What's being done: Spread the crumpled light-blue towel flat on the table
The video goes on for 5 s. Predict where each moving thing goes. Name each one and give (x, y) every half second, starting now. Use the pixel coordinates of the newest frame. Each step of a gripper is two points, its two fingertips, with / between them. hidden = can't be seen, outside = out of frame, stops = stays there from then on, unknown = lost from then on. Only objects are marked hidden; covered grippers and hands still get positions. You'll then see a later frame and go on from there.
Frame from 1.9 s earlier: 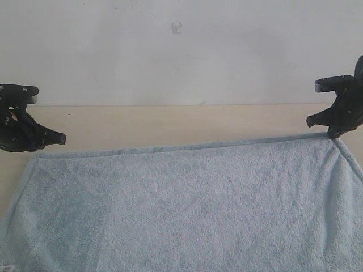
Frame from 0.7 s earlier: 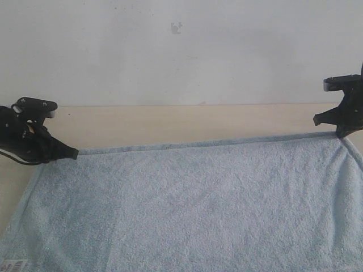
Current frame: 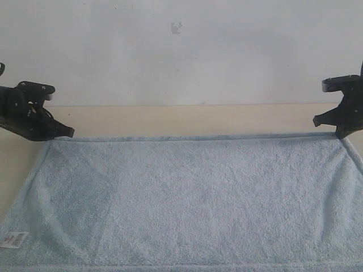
robot's left gripper: (50, 135)/(52, 136) (35, 111)/(37, 111) (53, 139)/(55, 140) (59, 144)/(60, 144) (51, 140)/(53, 141) (40, 121)/(42, 121) (10, 148)/(12, 148) outside outside outside outside
robot's right gripper: (337, 138)/(338, 138) (334, 138)/(334, 138) (334, 138)/(334, 138) (334, 138)/(334, 138) (334, 137)/(334, 137) (332, 111)/(332, 111) (353, 133)/(354, 133) outside outside outside outside

